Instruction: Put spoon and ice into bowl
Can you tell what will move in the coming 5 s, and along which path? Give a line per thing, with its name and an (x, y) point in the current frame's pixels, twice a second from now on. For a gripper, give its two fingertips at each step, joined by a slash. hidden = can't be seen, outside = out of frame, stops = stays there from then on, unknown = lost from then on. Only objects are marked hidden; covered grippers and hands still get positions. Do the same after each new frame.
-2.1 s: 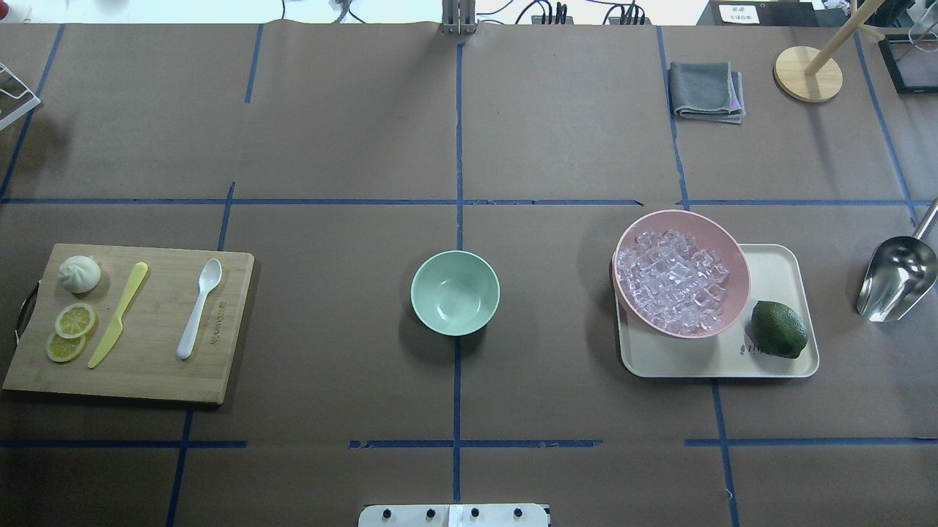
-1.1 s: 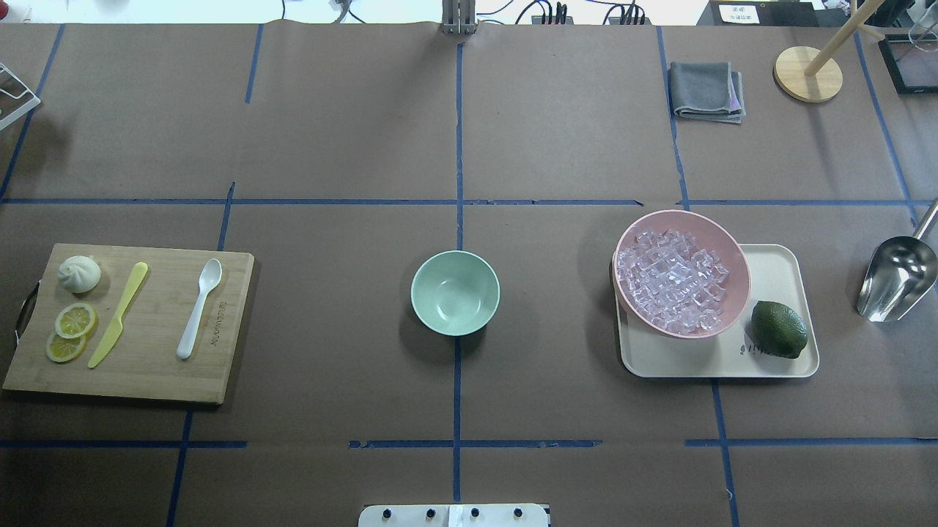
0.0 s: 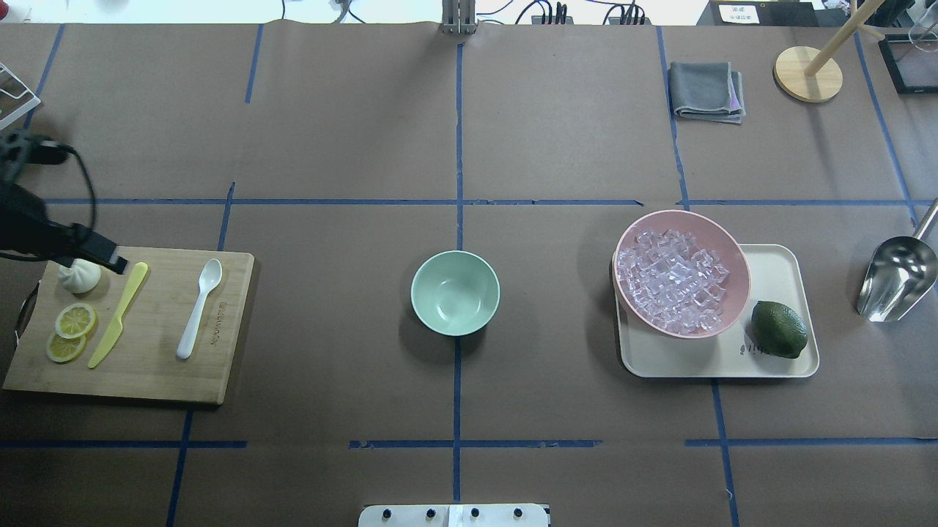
white plastic spoon: (199, 306) (199, 306) (199, 306) (199, 306) (199, 306) (202, 306) (229, 300) (319, 292) (424, 315) (450, 321) (451, 310)
robot's left gripper: (73, 261)/(120, 267) (161, 286)/(208, 295) (178, 296)/(209, 304) (184, 298)/(210, 304) (192, 300)/(215, 306) (197, 302)/(210, 306) (217, 299)/(225, 300) (320, 287)/(328, 288) (434, 312)/(442, 311) (440, 314)/(465, 312) (402, 284)/(451, 279)

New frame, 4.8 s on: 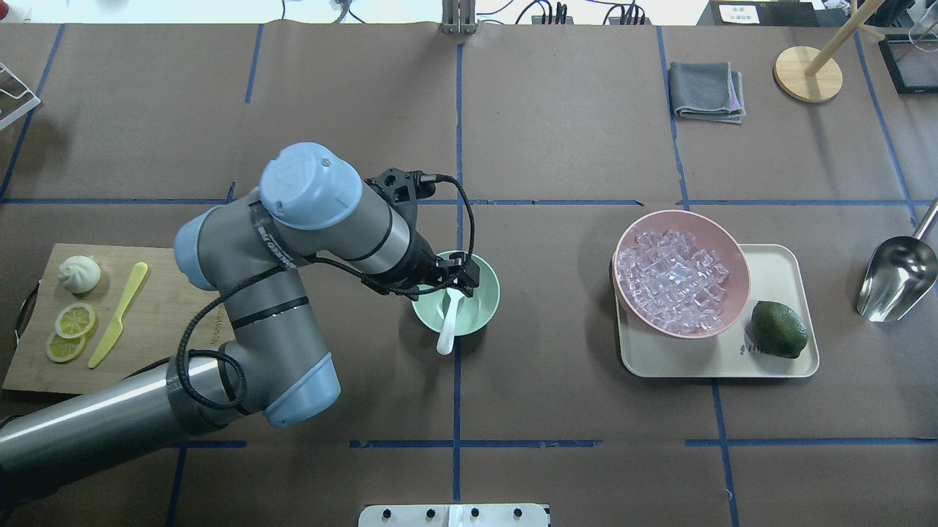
clear ice cube: (664, 263) (664, 263) (664, 263) (664, 263) (664, 263) (664, 263) (664, 263) (665, 264) (663, 266) (576, 264) (519, 277)
robot's left gripper: (418, 294)/(464, 291) (361, 270)/(411, 263) (307, 266)/(356, 256) (296, 272)/(347, 263) (295, 274)/(346, 265) (295, 275)/(346, 265) (295, 274)/(346, 264) (293, 273)/(345, 263) (280, 276)/(332, 266) (254, 282)/(306, 272) (246, 286)/(298, 276)
robot's right gripper: outside (908, 239)/outside (768, 206)/(817, 221) (673, 219)/(727, 244) (653, 254)/(706, 279) (652, 262)/(703, 286) (657, 262)/(698, 281) (661, 265)/(694, 280) (666, 267)/(680, 274) (587, 255)/(602, 263) (481, 261)/(495, 270)

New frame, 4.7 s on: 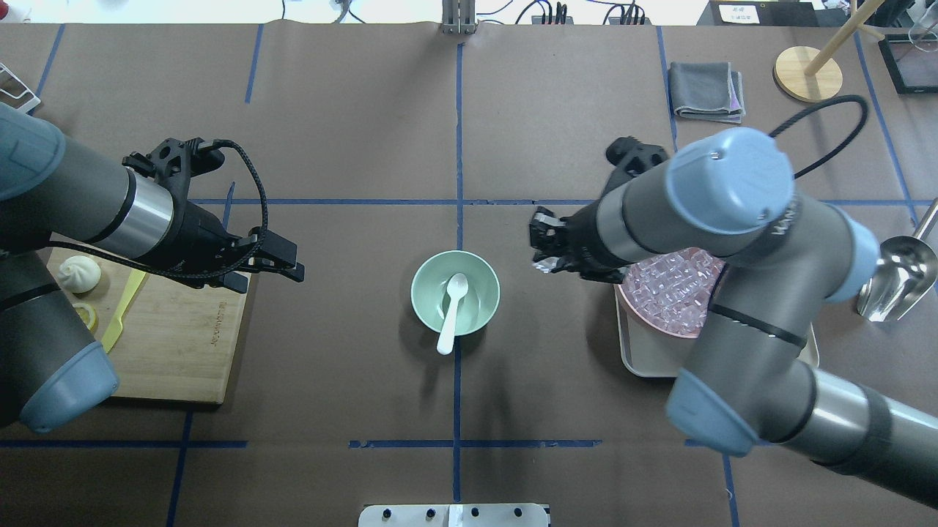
clear ice cube: (545, 263) (504, 284) (463, 305) (451, 310) stops
robot's left gripper: (249, 285)/(301, 274) (246, 287)/(298, 276) (245, 284)/(297, 273) (177, 259)/(230, 258) (51, 230)/(103, 243) outside/(6, 241) outside outside outside outside outside
robot's right gripper: (542, 257)/(556, 266) (466, 266)/(480, 275) (456, 254)/(501, 282) (598, 200)/(651, 234) (775, 192)/(832, 209) (909, 203)/outside outside outside stops

